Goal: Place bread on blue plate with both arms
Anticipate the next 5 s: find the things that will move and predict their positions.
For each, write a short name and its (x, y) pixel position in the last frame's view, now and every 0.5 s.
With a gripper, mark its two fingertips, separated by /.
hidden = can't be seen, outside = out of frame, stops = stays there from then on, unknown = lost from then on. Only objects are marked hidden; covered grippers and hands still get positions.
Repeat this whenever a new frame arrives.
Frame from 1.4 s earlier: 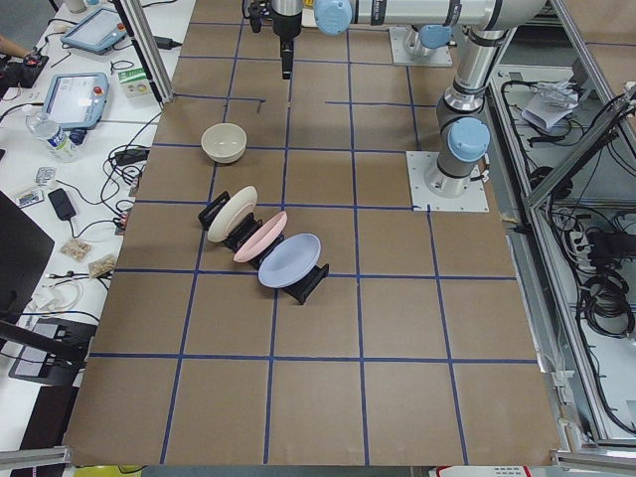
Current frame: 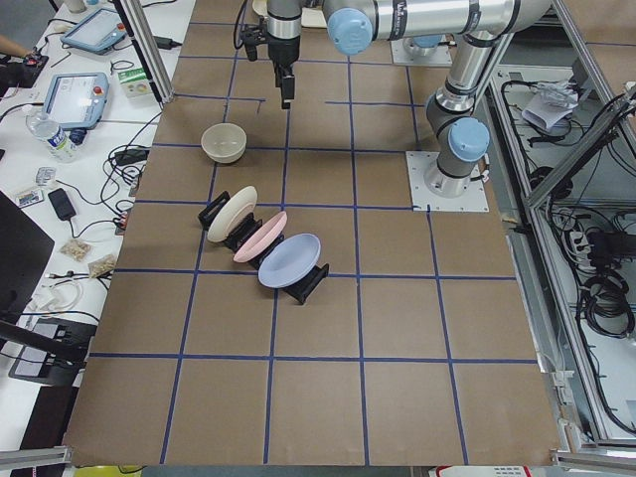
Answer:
blue plate: (289, 260) (289, 260) (289, 260) (289, 260) (289, 260) (293, 258) (299, 253) (305, 248) (313, 213) (308, 163) (285, 122)
right gripper: (286, 108)/(288, 100) (301, 171)/(307, 163) (315, 231)/(325, 223) (312, 249)/(321, 241) (308, 268)/(318, 258) (311, 271)/(320, 262) (317, 264)/(324, 257) (323, 257)/(329, 252) (335, 224)/(340, 219) (332, 176)/(335, 171) (308, 132)/(309, 127)

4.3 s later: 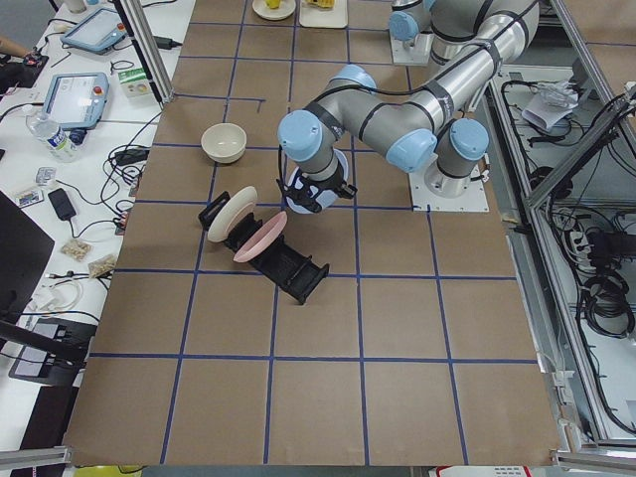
blue plate: (318, 182) (296, 141) (274, 101) (269, 85) (280, 93) (287, 97) stops
yellow ridged bread: (318, 2) hidden hidden hidden hidden (294, 17) (292, 43) (290, 69) (289, 89) (289, 96) (288, 101)
right gripper: (344, 197)/(348, 192) (320, 153)/(322, 148) (296, 108)/(296, 103) (289, 91)/(288, 86) (299, 98)/(298, 93) (306, 100)/(305, 94) (305, 91)/(304, 85) (305, 82)/(304, 76) (296, 78)/(296, 72) (291, 78)/(291, 72) (290, 81)/(290, 75)
left gripper: outside outside outside outside outside (290, 20)/(292, 14) (288, 46)/(290, 39) (286, 72)/(288, 65) (284, 91)/(286, 84) stops

